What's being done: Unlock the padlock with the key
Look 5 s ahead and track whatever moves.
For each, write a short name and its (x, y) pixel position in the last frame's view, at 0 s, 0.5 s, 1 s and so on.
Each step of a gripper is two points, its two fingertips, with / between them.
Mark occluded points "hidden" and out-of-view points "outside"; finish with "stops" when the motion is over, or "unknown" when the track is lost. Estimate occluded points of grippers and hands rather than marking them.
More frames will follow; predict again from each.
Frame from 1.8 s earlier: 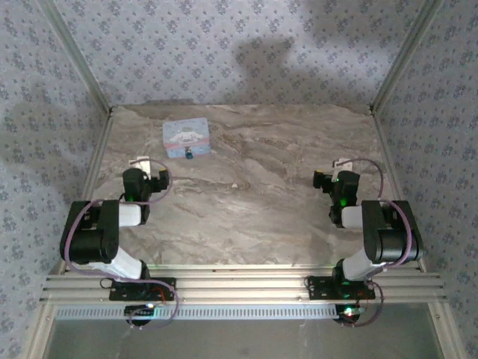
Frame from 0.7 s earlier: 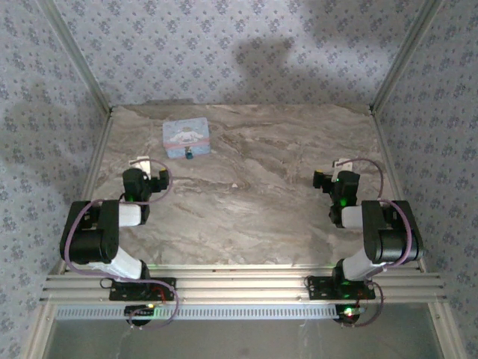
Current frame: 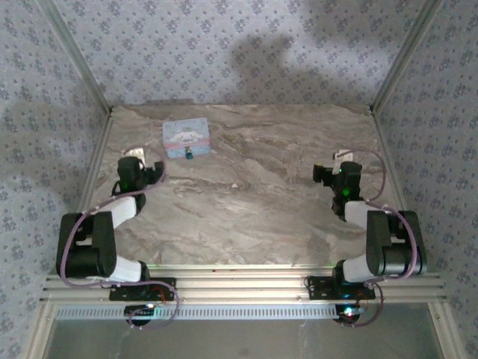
light blue tin box: (187, 138) (187, 138) (194, 137) (221, 140) (237, 145) (210, 159) (215, 164) stops
small teal padlock: (189, 154) (189, 154) (193, 153) (223, 157) (241, 162) (211, 178) (218, 182) (216, 183) stops
robot's left gripper: (132, 167)/(157, 163) (130, 135)/(146, 124) (172, 140)/(182, 132) (212, 149)/(223, 143) (214, 152)/(225, 147) (185, 167)/(197, 161) (186, 171)/(197, 165) (186, 172)/(200, 166) (192, 163)/(208, 162) (190, 170)/(206, 170) (191, 173)/(207, 173)
robot's right gripper: (320, 165)/(346, 166) (299, 145)/(320, 150) (282, 149)/(303, 154) (280, 149)/(299, 156) (253, 126)/(267, 131) (219, 159)/(233, 161) (219, 161)/(234, 163) (270, 140)/(286, 147) (281, 159)/(292, 163) stops

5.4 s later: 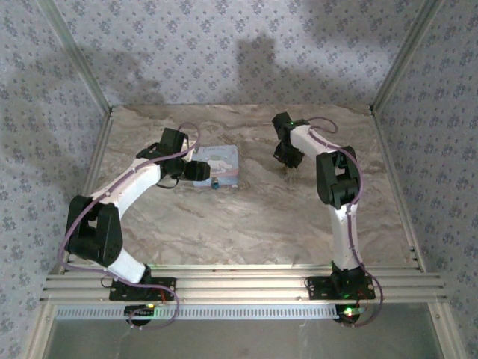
small silver keys on ring: (284, 167) (275, 166) (259, 165) (239, 163) (218, 162) (214, 161) (214, 161) (214, 161) (203, 158) (206, 160) (211, 160)
robot's left gripper: (191, 173)/(207, 174) (191, 174)/(206, 173) (181, 168)/(195, 165) (190, 150)/(199, 146) (202, 149)/(209, 147) (209, 151)/(214, 150) (213, 153)/(217, 153) (214, 154)/(215, 154) (199, 152)/(200, 152) (206, 154)/(207, 154) (213, 150)/(213, 150)
robot's right gripper: (287, 164)/(288, 165) (280, 168)/(280, 168) (253, 149)/(253, 149) (220, 160)/(220, 160) (215, 162)/(215, 162) (215, 162)/(215, 162) (215, 162)/(215, 162) (217, 161)/(217, 161) (223, 168)/(233, 155) (226, 162)/(232, 155) (221, 165)/(222, 160)

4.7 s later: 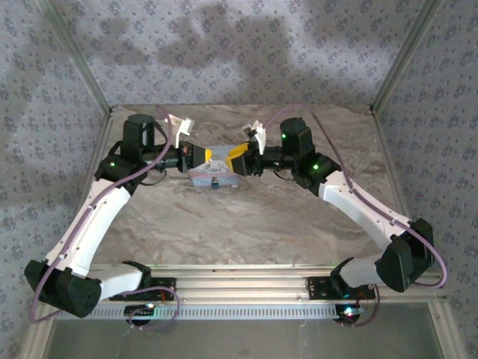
small silver keys on ring: (209, 161) (212, 160) (212, 162) (213, 160) (214, 160) (214, 161) (215, 161) (215, 160) (215, 157) (214, 155) (215, 152)
robot's right gripper: (225, 162)/(229, 156) (219, 167)/(220, 163) (215, 162)/(216, 161) (213, 162)/(213, 162) (211, 162)/(211, 162) (218, 164)/(219, 160) (217, 167)/(218, 164) (215, 163)/(215, 163) (216, 161)/(216, 161) (216, 152)/(216, 152) (216, 150)/(216, 150)

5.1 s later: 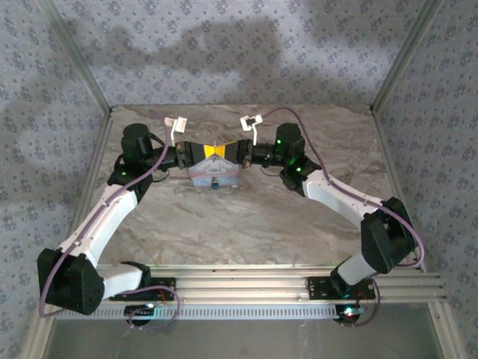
small silver keys on ring: (215, 152) (217, 162) (218, 166) (217, 169) (218, 166) (220, 160) stops
robot's left gripper: (214, 150)/(214, 150) (215, 156)/(215, 156) (216, 165)/(216, 165) (215, 167)/(215, 167) (213, 164)/(214, 165) (201, 159)/(206, 160) (212, 154)/(214, 156) (217, 156)/(218, 158) (219, 158)/(219, 159) stops
robot's right gripper: (216, 150)/(216, 150) (223, 150)/(227, 149) (218, 152)/(221, 149) (215, 159)/(219, 157) (215, 158)/(215, 158) (218, 150)/(218, 150) (219, 150)/(219, 150) (219, 148)/(219, 148) (219, 149)/(219, 149) (216, 152)/(216, 152) (216, 152)/(216, 152)

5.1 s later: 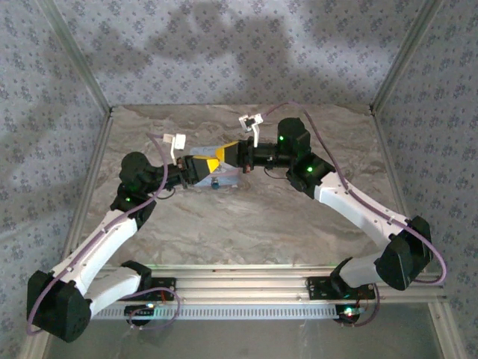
light blue tin box: (214, 166) (214, 166) (214, 166) (214, 166) (214, 166) (214, 166) (214, 166) (215, 166) (221, 171) (227, 177) (227, 178)
small silver keys on ring: (220, 162) (220, 162) (198, 179) (182, 201) (179, 209) (179, 213) (179, 211) (182, 211) (194, 209) (205, 207) (210, 207)
robot's left gripper: (217, 161)/(218, 162) (217, 162)/(217, 162) (196, 180)/(196, 180) (178, 204)/(179, 204) (177, 217)/(177, 217) (177, 217)/(177, 217) (178, 214)/(178, 214) (179, 215)/(179, 215) (181, 210)/(181, 210) (202, 207)/(203, 207) (208, 198)/(208, 198)
robot's right gripper: (216, 152)/(216, 152) (216, 152)/(218, 151) (223, 161)/(234, 159) (218, 204)/(231, 201) (212, 192)/(225, 190) (210, 186)/(223, 185) (209, 187)/(222, 185) (212, 185)/(222, 185) (221, 185)/(225, 184) (230, 196)/(234, 196) (225, 205)/(229, 204)

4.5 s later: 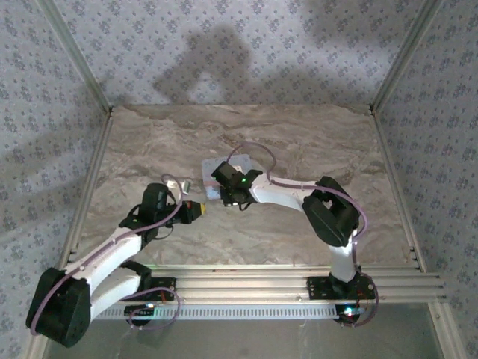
small silver keys on ring: (205, 207) (210, 207) (214, 207) (220, 206) (225, 200) (226, 197) (225, 195) stops
robot's left gripper: (203, 207)/(203, 207) (208, 198)/(208, 198) (208, 203)/(208, 203) (217, 211)/(217, 211) (223, 201)/(223, 202) (223, 200)/(224, 200) stops
robot's right gripper: (230, 197)/(234, 196) (225, 204)/(229, 204) (228, 196)/(232, 196) (228, 192)/(231, 193) (226, 191)/(230, 193) stops

